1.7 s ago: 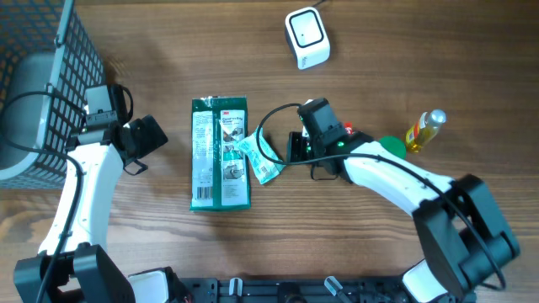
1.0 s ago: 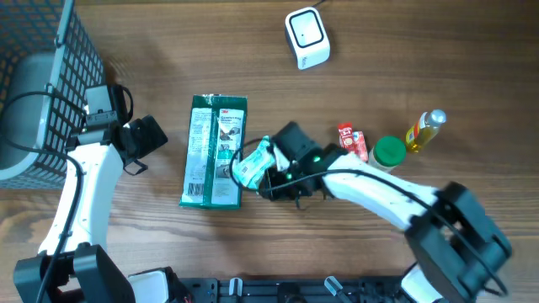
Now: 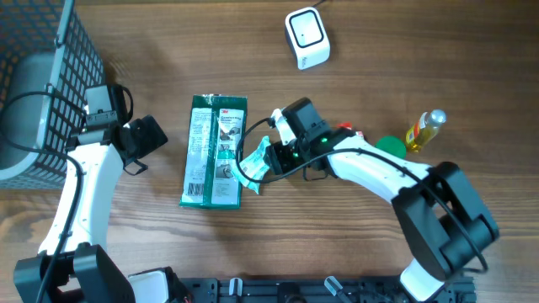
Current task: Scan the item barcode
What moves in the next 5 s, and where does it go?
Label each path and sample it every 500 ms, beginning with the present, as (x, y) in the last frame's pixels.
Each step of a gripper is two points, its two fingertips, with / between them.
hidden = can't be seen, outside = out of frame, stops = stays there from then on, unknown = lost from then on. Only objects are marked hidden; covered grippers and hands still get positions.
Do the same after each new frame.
small mint-green packet: (253, 166) (256, 145) (284, 44) (307, 10) (312, 8) (308, 12) hidden (304, 132) (311, 127) (313, 136) (316, 147)
robot's right gripper: (265, 161)/(282, 153) (272, 144)/(273, 143) (305, 22)/(306, 21) outside (320, 7)/(320, 6) (302, 23)/(303, 22) (307, 24)/(307, 23) (312, 123)/(313, 122) (299, 114)/(321, 107) (304, 138)/(323, 135) (285, 137)/(322, 134)

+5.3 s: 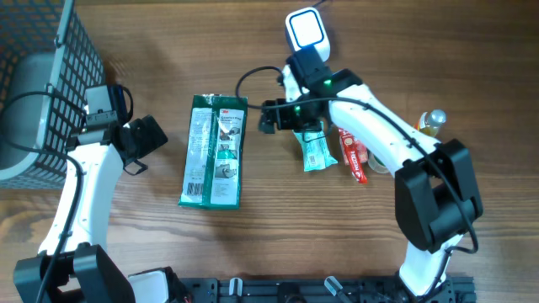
small mint-green packet: (316, 147) (316, 147) (321, 146) (327, 145) stops
robot's left gripper: (121, 157)/(156, 135) (121, 157)/(156, 135) (121, 157)/(156, 135) (121, 157)/(156, 135) (120, 157)/(156, 135) (120, 157)/(156, 135) (120, 157)/(156, 135) (120, 157)/(156, 135) (124, 140)/(158, 117) (175, 149)/(176, 149) (189, 163)/(189, 163)
robot's right gripper: (259, 127)/(290, 127) (236, 139)/(269, 133) (281, 146)/(312, 143) (215, 136)/(240, 134) (214, 153)/(243, 146) (218, 150)/(251, 142) (222, 148)/(256, 141) (225, 146)/(260, 140) (226, 142)/(258, 140) (242, 137)/(269, 139) (219, 153)/(240, 157)

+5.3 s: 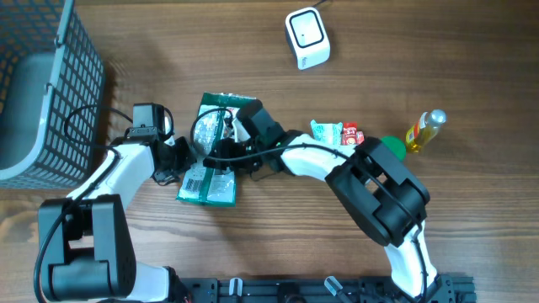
green 3M gloves package: (216, 149) (207, 146) (203, 142) (200, 139) (200, 144) (205, 157) (206, 166) (206, 165) (210, 160) (226, 102) (244, 32)
robot's left gripper: (189, 162)/(189, 162) (180, 147)/(180, 147) (182, 170)/(182, 170) (178, 176)/(178, 176) (179, 179)/(180, 179) (172, 153)/(176, 151) (177, 171)/(180, 169) (179, 167)/(181, 166) (166, 152)/(170, 149) (136, 125)/(159, 115) (127, 130)/(166, 114)
robot's right gripper: (204, 165)/(219, 167) (208, 167)/(218, 167) (205, 161)/(217, 161) (207, 152)/(219, 152) (212, 138)/(221, 136) (230, 175)/(233, 175) (227, 164)/(245, 164) (200, 176)/(209, 176) (209, 175)/(209, 175) (236, 127)/(236, 127) (258, 71)/(258, 71)

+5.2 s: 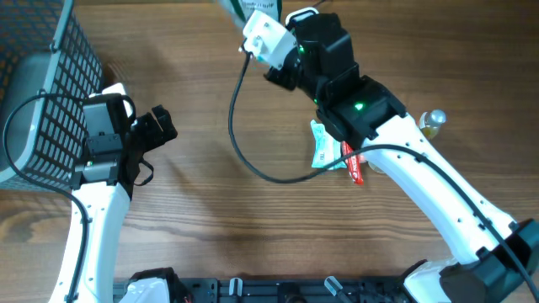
green 3M gloves package: (252, 3) (288, 6) (325, 8) (318, 15) (309, 21) (291, 46) (272, 87) (252, 127) (248, 136) stops
robot's right gripper: (269, 31)/(270, 30) (299, 0)/outside (315, 5)/(315, 4) (301, 18)/(302, 17) (293, 29)/(293, 28) (286, 25)/(286, 25) (268, 129)/(268, 129) (252, 139)/(273, 138) (295, 106)/(334, 107) (297, 105)/(337, 106) (367, 59)/(425, 48)

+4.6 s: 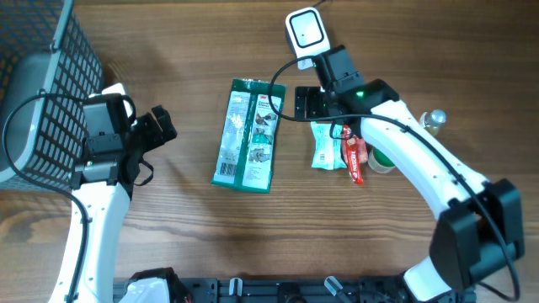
robot's left gripper: (127, 131)/(166, 115) (127, 131)/(166, 115) (127, 131)/(166, 115) (127, 131)/(166, 115) (127, 131)/(166, 115) (127, 131)/(166, 115) (127, 131)/(166, 115) (76, 152)/(130, 137) (91, 165)/(147, 164) (93, 152)/(145, 159) (127, 150)/(169, 149)
robot's right gripper: (300, 103)/(340, 103) (390, 91)/(450, 77) (399, 152)/(456, 141) (370, 164)/(416, 150) (377, 160)/(423, 151) stops

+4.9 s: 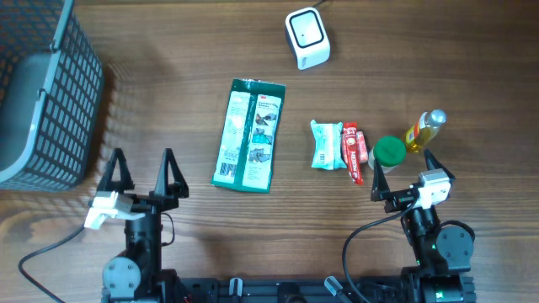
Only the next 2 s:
robot's left gripper: (120, 149)/(165, 150) (141, 162)/(183, 158) stops

